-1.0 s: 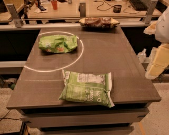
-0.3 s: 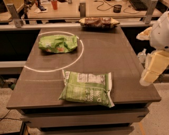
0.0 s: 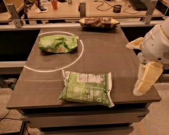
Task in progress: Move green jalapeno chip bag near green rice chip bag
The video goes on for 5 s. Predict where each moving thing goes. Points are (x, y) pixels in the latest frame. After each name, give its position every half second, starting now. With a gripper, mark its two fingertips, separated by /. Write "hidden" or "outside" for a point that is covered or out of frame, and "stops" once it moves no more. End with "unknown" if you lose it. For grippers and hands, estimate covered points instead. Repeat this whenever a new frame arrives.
green jalapeno chip bag: (87, 88) (87, 88) (87, 88) (87, 88) (87, 88) (87, 88) (87, 88) (87, 86) (90, 78) (92, 54) (89, 44)
robot gripper: (126, 46)/(137, 94) (116, 54)/(128, 102) (107, 59)/(115, 105) (100, 62)/(102, 105) (96, 68)/(97, 106) (94, 73)/(93, 106) (95, 76)/(93, 101) (96, 76)/(94, 95) (99, 69)/(97, 85) (103, 48)/(99, 64) (99, 41)/(95, 54)

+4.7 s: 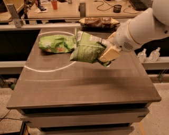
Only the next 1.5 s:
green jalapeno chip bag: (92, 48) (87, 42) (82, 41) (77, 41)
robot gripper: (104, 44)/(99, 59) (97, 39)/(93, 52) (91, 39)/(87, 50) (86, 40)/(82, 50)

